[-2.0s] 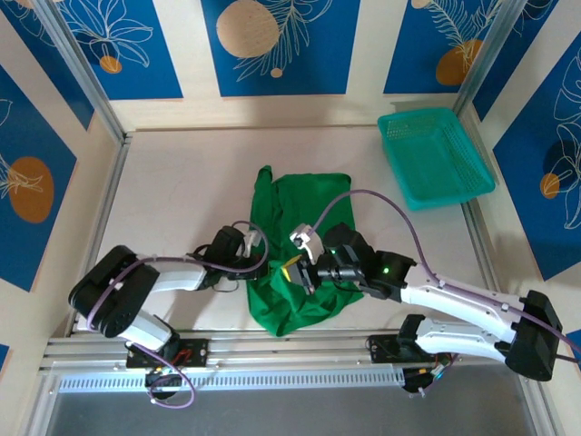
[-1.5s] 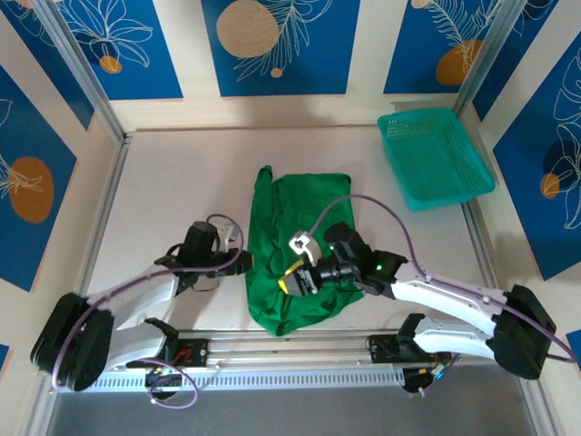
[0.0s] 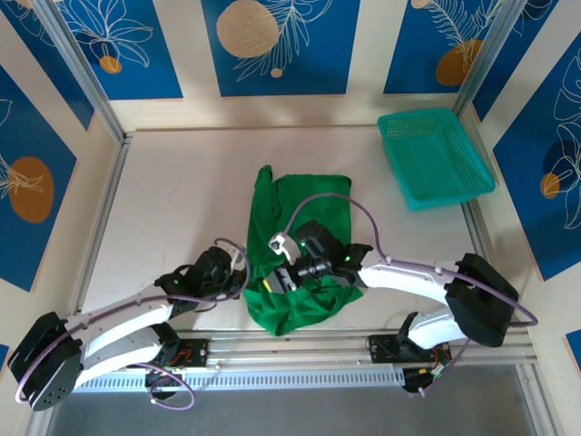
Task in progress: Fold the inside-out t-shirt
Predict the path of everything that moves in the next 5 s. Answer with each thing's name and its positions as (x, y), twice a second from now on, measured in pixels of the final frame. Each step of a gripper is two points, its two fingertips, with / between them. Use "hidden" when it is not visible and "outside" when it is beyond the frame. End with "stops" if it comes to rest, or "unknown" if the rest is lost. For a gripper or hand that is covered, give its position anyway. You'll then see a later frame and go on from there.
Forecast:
robot's left gripper: (243, 276)/(243, 276) (246, 269)/(246, 269) (246, 263)/(247, 263) (250, 269)/(251, 269) (251, 271)/(252, 271) (249, 272)/(249, 272) (246, 274)/(246, 274) (248, 272)/(249, 272) (250, 267)/(250, 267) (247, 263)/(255, 263) (249, 257)/(257, 259)
robot's right gripper: (266, 282)/(273, 276) (257, 294)/(265, 287) (269, 296)/(270, 296) (254, 291)/(265, 284) (265, 286)/(265, 286) (268, 300)/(269, 300) (265, 329)/(270, 319) (261, 310)/(265, 302) (269, 293)/(269, 293) (269, 295)/(269, 295) (274, 272)/(274, 272)

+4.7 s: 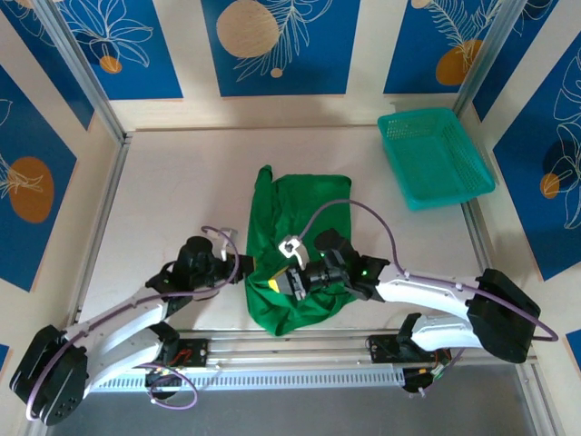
robot's left gripper: (246, 258)/(254, 259) (248, 256)/(259, 260) (245, 254)/(258, 264) (248, 250)/(262, 262) (261, 257)/(265, 265) (259, 249)/(259, 249) (253, 229)/(254, 229) (242, 240)/(242, 240) (247, 247)/(247, 247) (259, 255)/(259, 255) (264, 253)/(264, 253)
robot's right gripper: (271, 282)/(271, 281) (274, 267)/(274, 267) (280, 257)/(280, 257) (282, 260)/(282, 260) (282, 264)/(282, 264) (289, 268)/(291, 265) (283, 301)/(285, 285) (256, 295)/(267, 274) (269, 283)/(269, 283) (309, 284)/(313, 282) (294, 304)/(296, 286)

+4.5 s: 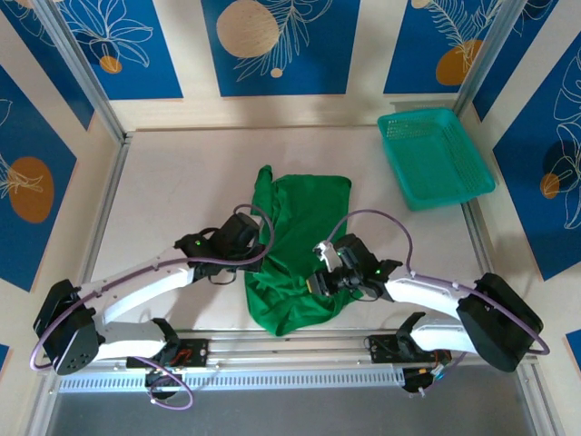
robot's left gripper: (259, 255)/(259, 255) (264, 253)/(264, 253) (267, 252)/(268, 252) (267, 253)/(268, 253) (266, 251)/(266, 251) (257, 241)/(257, 241) (239, 256)/(240, 256) (245, 268)/(245, 268) (249, 272)/(250, 272) (248, 273)/(248, 273) (241, 271)/(241, 271)
robot's right gripper: (310, 283)/(313, 281) (295, 305)/(296, 287) (296, 289)/(305, 284) (296, 286)/(304, 285) (300, 287)/(300, 287) (280, 295)/(280, 294) (243, 322)/(252, 318) (283, 170)/(296, 169) (296, 183)/(308, 183) (293, 176)/(301, 176) (298, 178)/(298, 178)

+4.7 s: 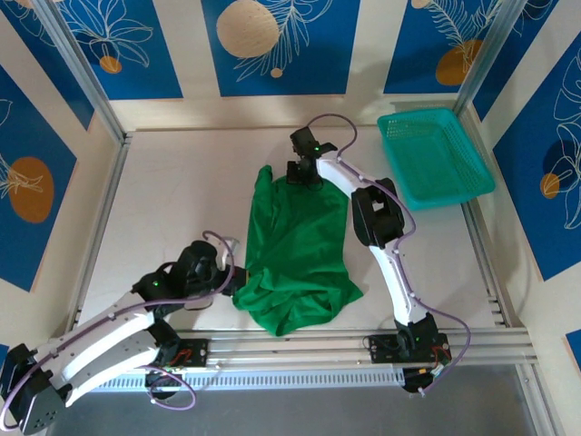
green t-shirt: (296, 253) (306, 233) (316, 213) (327, 207) (309, 180) (254, 162) (190, 210) (230, 214) (247, 223) (241, 221) (240, 223)
robot's left gripper: (246, 273)/(247, 273) (231, 254)/(231, 254) (219, 182)/(219, 183) (196, 132)/(197, 133) (208, 85)/(209, 86) (158, 94)/(158, 94) (182, 86)/(183, 87) (220, 126)/(221, 127) (229, 147)/(229, 147) (226, 147)/(226, 148) (224, 150)/(225, 151)
robot's right gripper: (297, 180)/(297, 180) (310, 163)/(310, 163) (410, 137)/(410, 137) (473, 148)/(473, 149) (421, 120)/(421, 121) (450, 148)/(450, 148) (413, 137)/(415, 138) (300, 252)/(304, 237) (293, 269)/(295, 251) (276, 269)/(281, 256) (275, 275)/(277, 266)

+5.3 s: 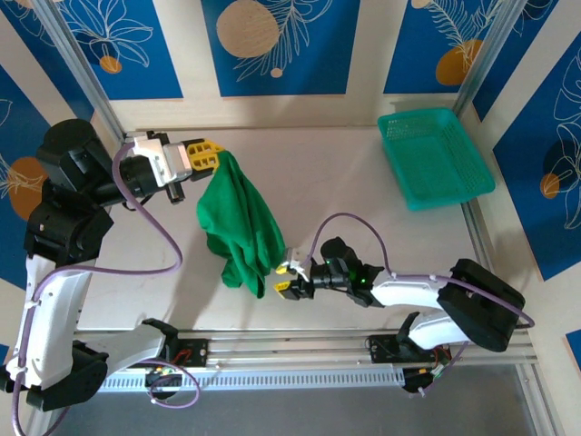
green t-shirt: (240, 224) (236, 225) (252, 221) (294, 235) (304, 218) (277, 168) (278, 190) (284, 192) (282, 160) (288, 181) (295, 195)
robot's left gripper: (224, 150)/(224, 150) (221, 151)/(221, 152) (202, 137)/(203, 138) (199, 145)/(199, 146) (218, 112)/(219, 113) (184, 91)/(184, 92) (163, 109)/(164, 109) (190, 83)/(190, 84) (190, 37)/(190, 37) (255, 207)/(256, 211) (224, 228)/(244, 262)
robot's right gripper: (276, 285)/(278, 271) (270, 265)/(270, 265) (311, 238)/(311, 238) (434, 205)/(434, 204) (386, 140)/(386, 140) (393, 126)/(393, 125) (429, 143)/(429, 142) (398, 112)/(398, 112) (409, 79)/(409, 79) (385, 186)/(389, 184) (362, 230)/(377, 222)

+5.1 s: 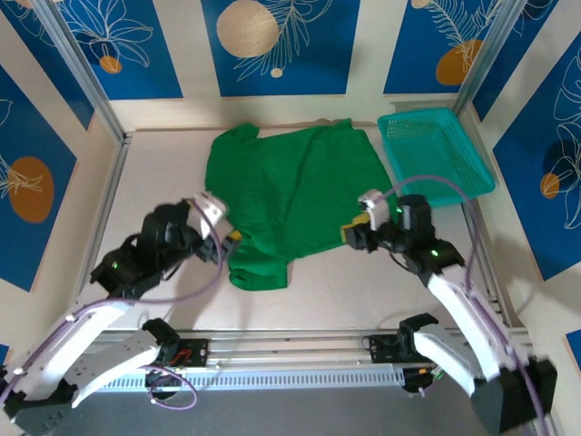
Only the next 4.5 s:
robot's left gripper: (205, 207)/(236, 231) (189, 197)/(219, 188) (207, 200)/(227, 192) (202, 190)/(223, 184) (209, 192)/(228, 188) (212, 190)/(212, 190) (199, 192)/(212, 190) (202, 228)/(214, 223) (207, 237)/(221, 230) (218, 220)/(233, 215)
robot's right gripper: (343, 228)/(355, 221) (239, 273)/(241, 255) (234, 275)/(235, 270) (246, 254)/(246, 253) (297, 260)/(297, 259) (291, 221)/(291, 221) (291, 271)/(297, 262) (259, 277)/(264, 265) (291, 234)/(291, 234) (290, 227)/(299, 224)

